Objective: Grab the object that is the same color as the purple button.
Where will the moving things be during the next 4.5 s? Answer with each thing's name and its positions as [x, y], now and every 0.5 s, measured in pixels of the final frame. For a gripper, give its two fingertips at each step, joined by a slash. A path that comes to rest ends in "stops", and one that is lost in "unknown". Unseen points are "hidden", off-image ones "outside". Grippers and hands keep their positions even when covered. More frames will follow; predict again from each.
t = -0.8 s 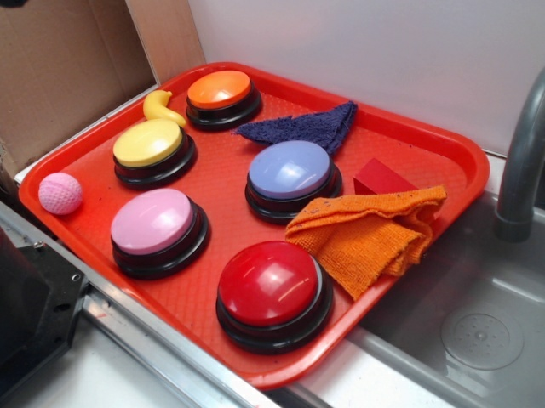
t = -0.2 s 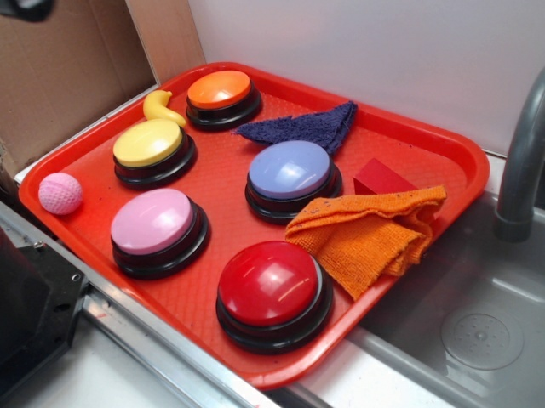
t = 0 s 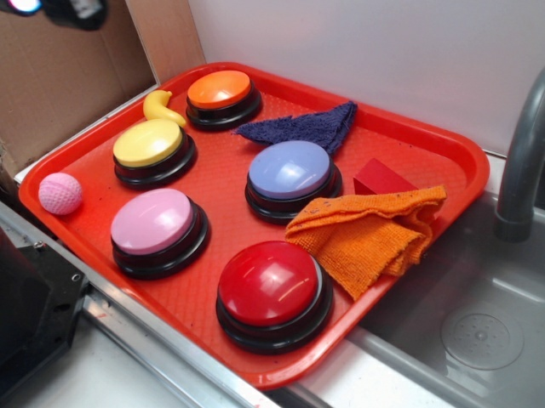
dark purple cloth: [305, 128] [305, 128] [305, 128] [305, 130] [306, 131] [301, 131] [290, 130] [271, 122] [242, 85] [221, 44]
robot's right gripper: [41, 11]/[94, 20] [151, 49]/[210, 51] [213, 98]/[274, 94] [251, 120]/[310, 112] [260, 132]/[313, 122] [266, 134]/[301, 127] [268, 133]/[288, 130] [254, 99]/[269, 98] [234, 48]/[250, 46] [213, 1]/outside

